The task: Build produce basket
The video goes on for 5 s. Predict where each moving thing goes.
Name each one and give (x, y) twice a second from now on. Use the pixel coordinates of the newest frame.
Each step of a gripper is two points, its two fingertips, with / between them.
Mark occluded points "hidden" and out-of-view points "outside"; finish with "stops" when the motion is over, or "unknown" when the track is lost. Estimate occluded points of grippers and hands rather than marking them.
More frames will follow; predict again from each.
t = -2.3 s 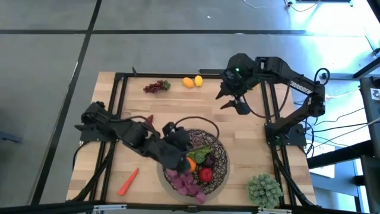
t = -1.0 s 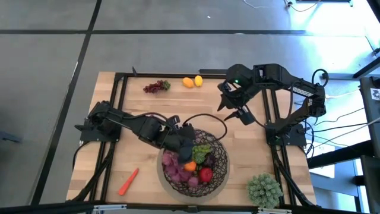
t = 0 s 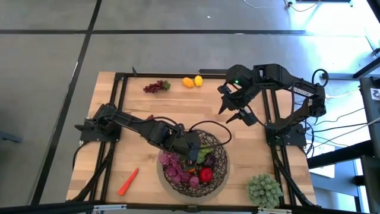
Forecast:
robot's left gripper: (192, 147)/(194, 152) (190, 146)/(191, 151) (182, 128)/(184, 132) (169, 102)/(172, 106) (158, 98)/(161, 101) (140, 111)/(143, 113) (150, 116)/(153, 118) (152, 112)/(154, 114) (151, 112)/(153, 114) (152, 115)/(154, 117) (152, 115)/(154, 117)
robot's right gripper: (226, 123)/(220, 115) (226, 122)/(220, 114) (230, 119)/(224, 110) (228, 104)/(225, 95) (220, 90)/(221, 82) (218, 92)/(219, 84) stops

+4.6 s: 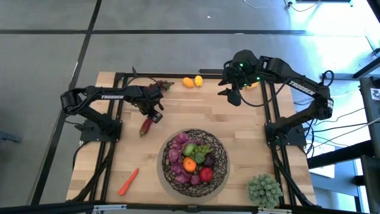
robot's left gripper: (152, 115)/(154, 117) (152, 115)/(154, 117) (151, 117)/(153, 119) (151, 117)/(153, 119) (148, 116)/(151, 118) (147, 118)/(150, 120) (147, 119)/(149, 120) (148, 119)/(151, 121) (149, 122)/(151, 124) (150, 123)/(150, 123) (154, 118)/(154, 118)

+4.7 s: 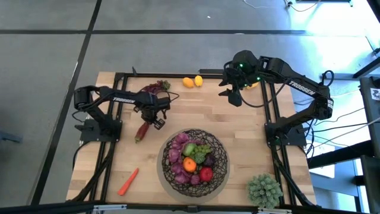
dark red chili pepper: (142, 131) (147, 122) (155, 120) (168, 132) (181, 145) (195, 159) (200, 166) stops
robot's left gripper: (151, 122)/(151, 122) (158, 113)/(158, 113) (170, 110)/(170, 110) (186, 125)/(186, 125) (210, 146)/(210, 146) (215, 155)/(215, 155) (217, 158)/(217, 158) (215, 160)/(215, 160) (214, 159)/(215, 161) (215, 155)/(216, 158) (212, 141)/(214, 144)
robot's right gripper: (219, 95)/(219, 86) (220, 94)/(220, 86) (224, 93)/(225, 85) (227, 95)/(227, 86) (235, 96)/(234, 87) (239, 96)/(238, 86) (239, 96)/(238, 86) (239, 96)/(238, 86) (239, 96)/(238, 86) (242, 106)/(238, 97) (243, 107)/(239, 97)

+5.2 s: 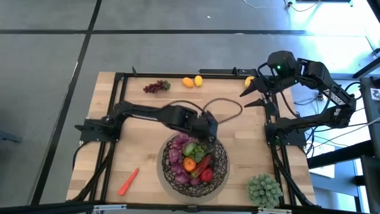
orange carrot: (128, 182) (128, 182) (128, 182) (128, 182) (128, 182) (128, 182) (126, 182) (124, 182) (123, 182) (117, 181) (123, 173)
robot's left gripper: (207, 132)/(209, 135) (180, 119)/(182, 122) (168, 151)/(170, 154) (140, 174)/(144, 176) (131, 173)/(134, 175) (132, 170)/(135, 172) (132, 169)/(134, 171) (131, 171)/(134, 173) (132, 173)/(133, 173) (126, 171)/(127, 171) (129, 167)/(129, 167)
robot's right gripper: (244, 107)/(240, 97) (247, 107)/(244, 97) (249, 109)/(244, 100) stops

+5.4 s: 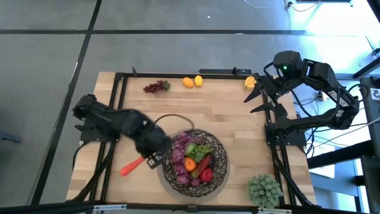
orange carrot: (135, 164) (159, 157) (158, 164) (151, 172) (188, 172) (208, 170) (211, 169) (210, 168) (211, 170) (213, 173) (213, 174)
robot's left gripper: (150, 156)/(150, 156) (174, 154)/(174, 154) (174, 163)/(174, 163) (167, 171)/(167, 171) (204, 165)/(204, 165) (221, 160)/(221, 160) (223, 159)/(223, 159) (222, 158)/(223, 159) (222, 156)/(223, 159) (210, 132)/(212, 135) (190, 98)/(192, 100)
robot's right gripper: (250, 112)/(244, 103) (250, 112)/(245, 103) (250, 112)/(244, 103) (250, 112)/(245, 103) (251, 113)/(245, 104) (255, 117)/(248, 108) (255, 117)/(248, 108) (254, 117)/(248, 108) (254, 117)/(248, 108) (259, 115)/(252, 105) (247, 102)/(245, 93)

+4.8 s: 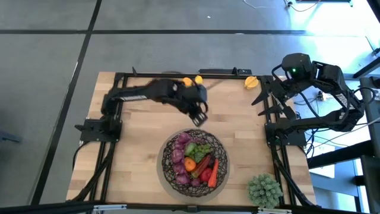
robot's left gripper: (198, 111)/(200, 113) (177, 82)/(179, 84) (166, 65)/(167, 68) (169, 55)/(170, 58) (171, 53)/(172, 55) (168, 49)/(169, 52) (167, 49)/(168, 52) (167, 49)/(168, 52) (167, 49)/(168, 52) (167, 49)/(168, 52) (163, 46)/(164, 49)
robot's right gripper: (258, 115)/(252, 105) (234, 80)/(239, 74) (243, 72)/(252, 72) (250, 73)/(258, 74) (249, 78)/(256, 79) (249, 77)/(256, 79) (248, 79)/(255, 82) (248, 79)/(255, 81) (248, 78)/(253, 80) (248, 76)/(253, 78) (246, 84)/(251, 83)

